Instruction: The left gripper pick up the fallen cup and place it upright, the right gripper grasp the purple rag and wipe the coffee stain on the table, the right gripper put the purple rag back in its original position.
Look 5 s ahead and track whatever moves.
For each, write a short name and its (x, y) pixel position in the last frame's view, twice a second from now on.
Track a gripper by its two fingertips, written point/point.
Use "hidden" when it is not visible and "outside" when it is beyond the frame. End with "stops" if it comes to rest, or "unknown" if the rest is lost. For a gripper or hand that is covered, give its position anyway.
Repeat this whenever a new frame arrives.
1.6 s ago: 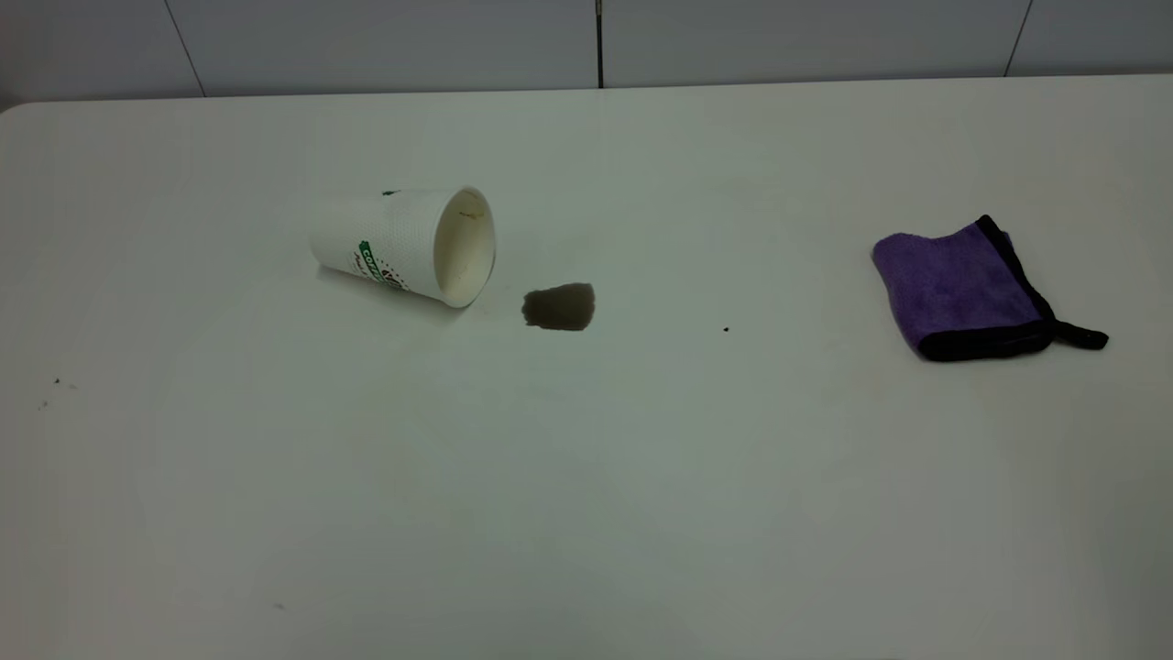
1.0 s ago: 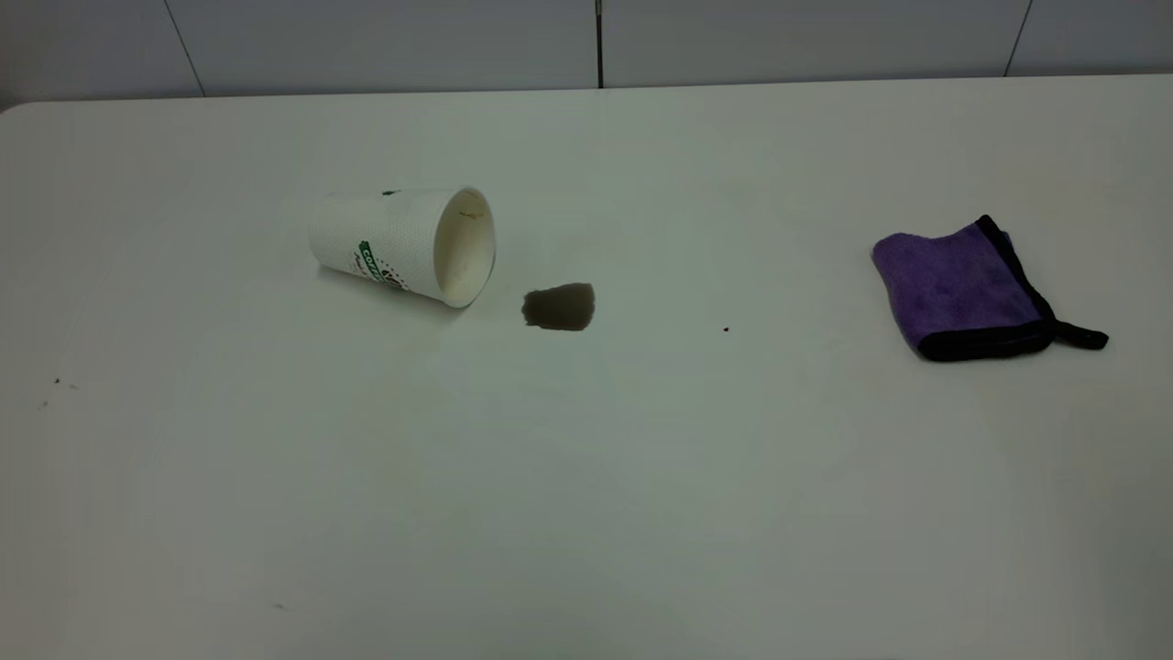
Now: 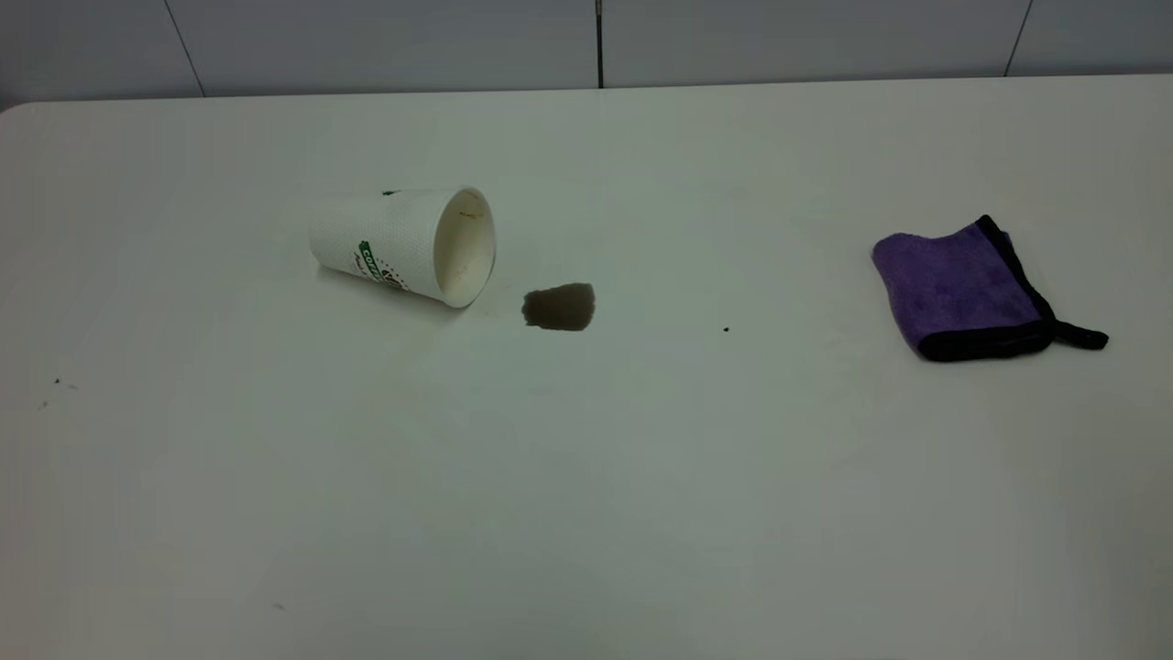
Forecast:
white paper coffee cup: (405, 244) (405, 244) (405, 244) (405, 244) (402, 245) (399, 245) (386, 164) (359, 70) (347, 103) (376, 184) (374, 200)
robot's left gripper: outside outside outside outside/(277, 8) (418, 113)/(493, 172) (403, 170)/(458, 231) (379, 159)/(381, 163) outside (295, 62)/(296, 62) (336, 164)/(339, 164) (304, 146)/(364, 139)

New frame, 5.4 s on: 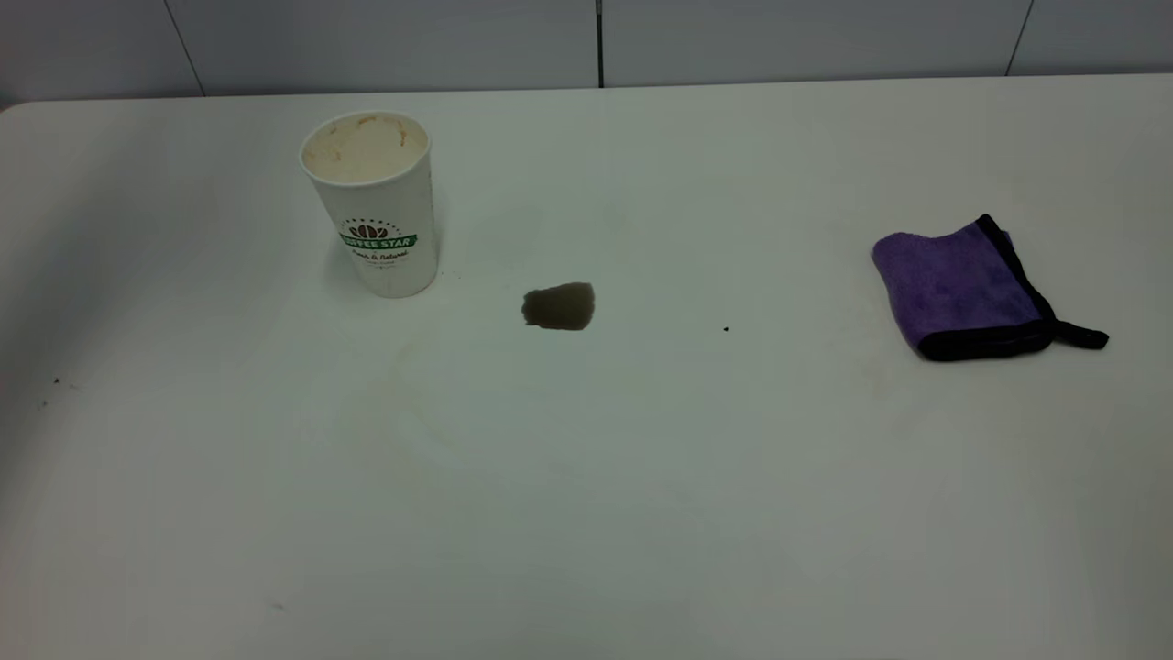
robot's right gripper: outside outside outside outside outside outside outside outside outside outside (1005, 120)/(1109, 95)

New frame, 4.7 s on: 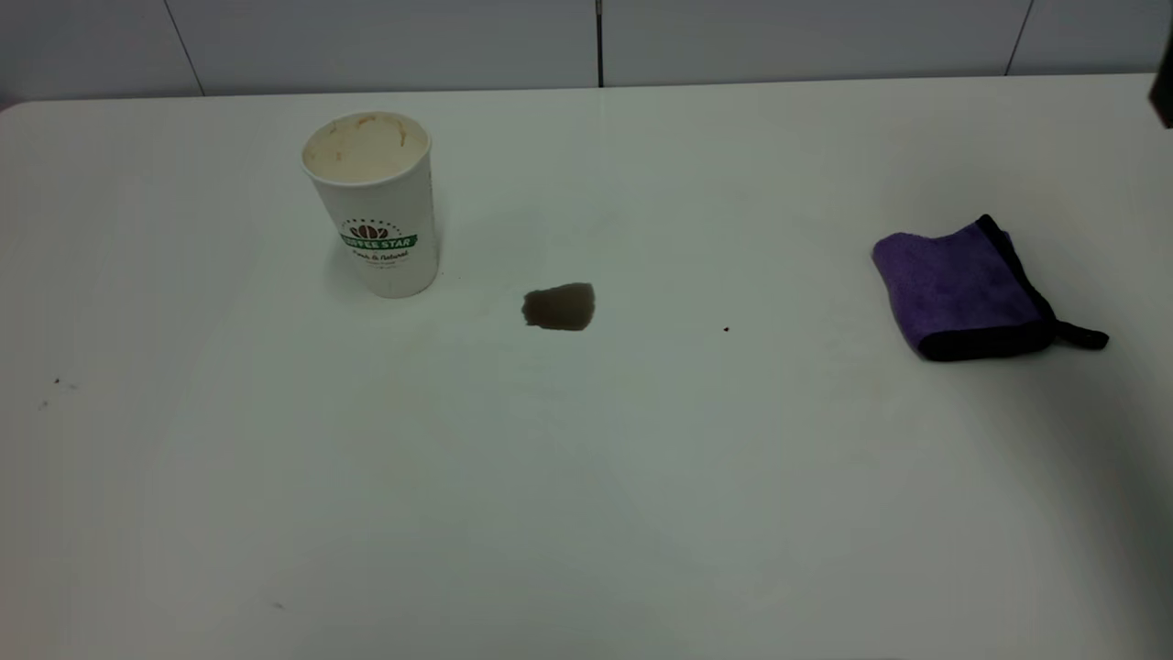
purple rag with black trim: (968, 292) (968, 292) (968, 292) (966, 294) (955, 292) (747, 269) (660, 291) (589, 311) (542, 309) (576, 265) (578, 286)
robot's right gripper: (1138, 63)/outside (952, 171)/(1047, 148) (899, 250)/(981, 230) (888, 280)/(959, 264) (898, 274)/(908, 272) (695, 239)/(704, 236) (552, 258)/(561, 254) (532, 287)/(541, 284) (477, 293)/(487, 291) (520, 241)/(529, 240) (625, 237)/(634, 235)

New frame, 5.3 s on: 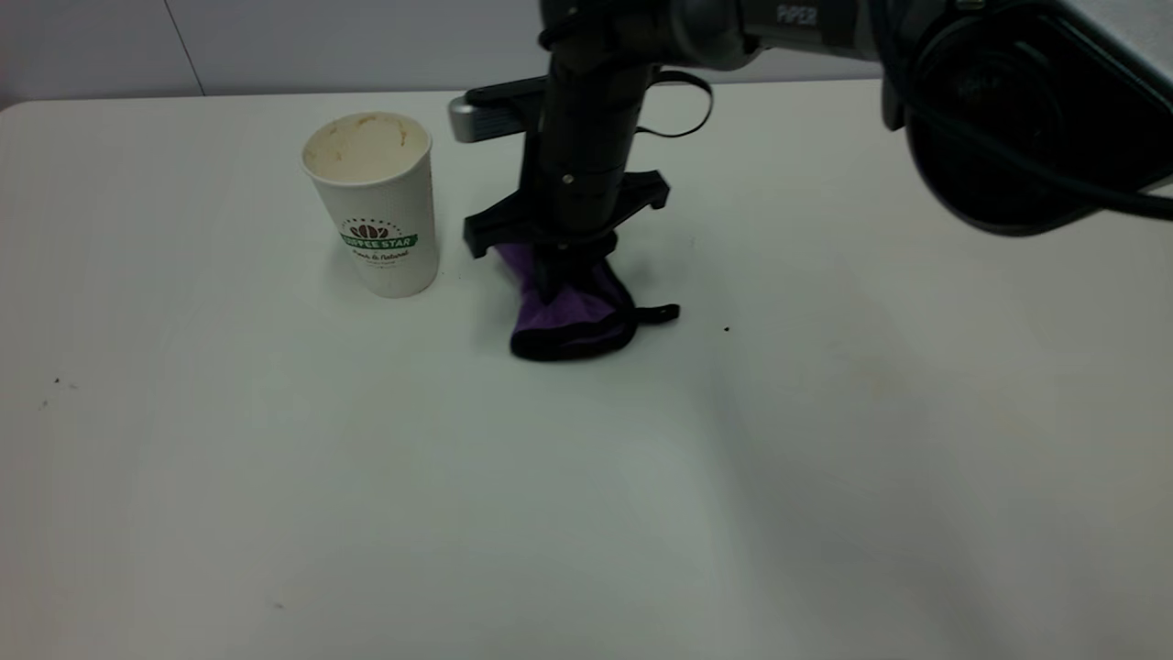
purple rag with black trim: (570, 304) (526, 308) (667, 255) (729, 248) (791, 240) (853, 233) stops
robot's right gripper: (502, 280)/(512, 278) (443, 290)/(453, 286) (612, 237)/(622, 234) (783, 211)/(793, 208) (748, 142)/(823, 117) outside outside outside stops

